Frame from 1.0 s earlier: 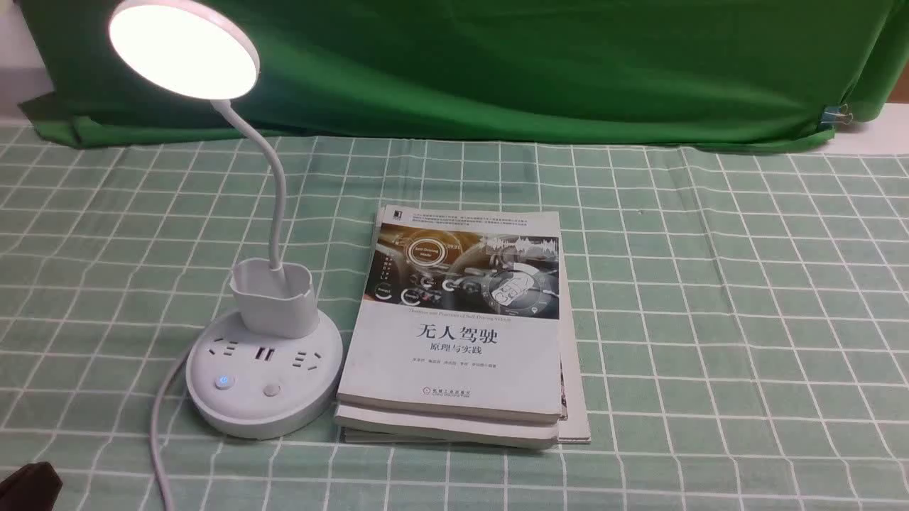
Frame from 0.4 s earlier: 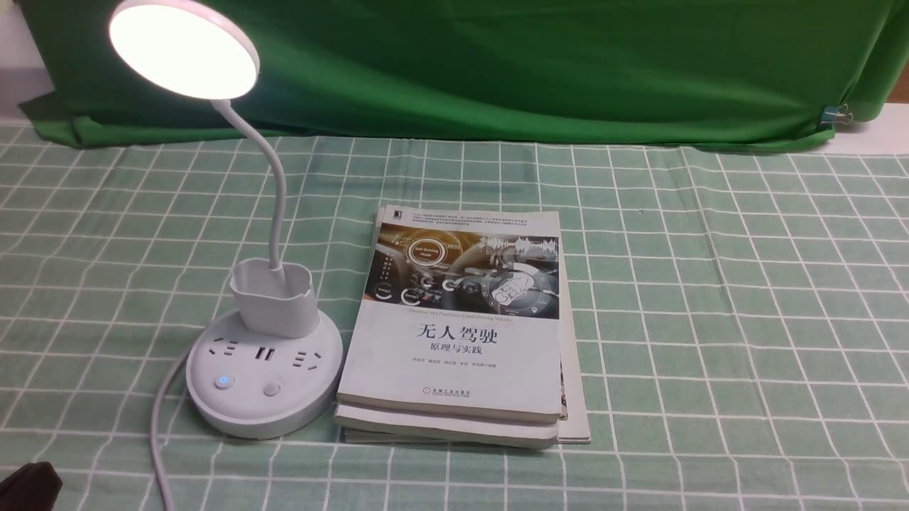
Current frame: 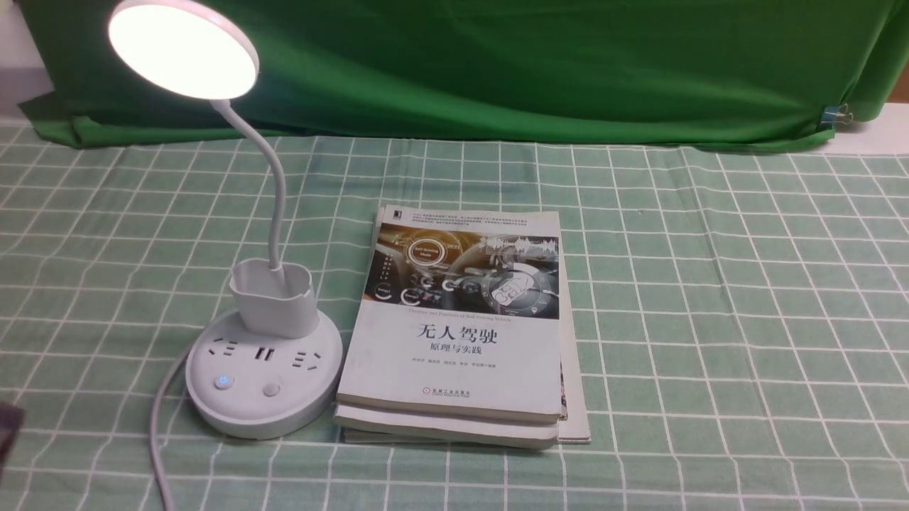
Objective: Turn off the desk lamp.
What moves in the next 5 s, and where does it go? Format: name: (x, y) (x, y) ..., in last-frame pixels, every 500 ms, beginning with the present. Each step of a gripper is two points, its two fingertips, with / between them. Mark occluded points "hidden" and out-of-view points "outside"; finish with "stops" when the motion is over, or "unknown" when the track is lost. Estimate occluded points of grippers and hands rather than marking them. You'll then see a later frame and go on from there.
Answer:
robot's left gripper: outside (53, 387)/(54, 387) (189, 400)/(190, 400) (265, 384)/(265, 384) (276, 398)/(276, 398) (276, 407)/(276, 407) (273, 381)/(274, 381) (278, 401)/(279, 402) (257, 367)/(258, 367) (142, 406)/(142, 406) (107, 452)/(107, 453)

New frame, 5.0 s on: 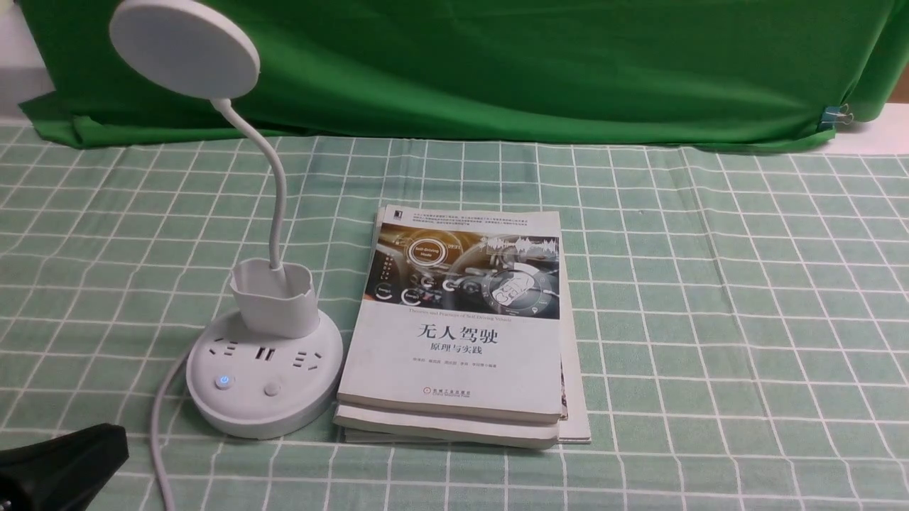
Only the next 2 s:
robot's left gripper: (107, 452)/(107, 453) (64, 458)/(65, 458) (16, 497)/(17, 497) (11, 488)/(12, 488) (11, 488)/(12, 488)

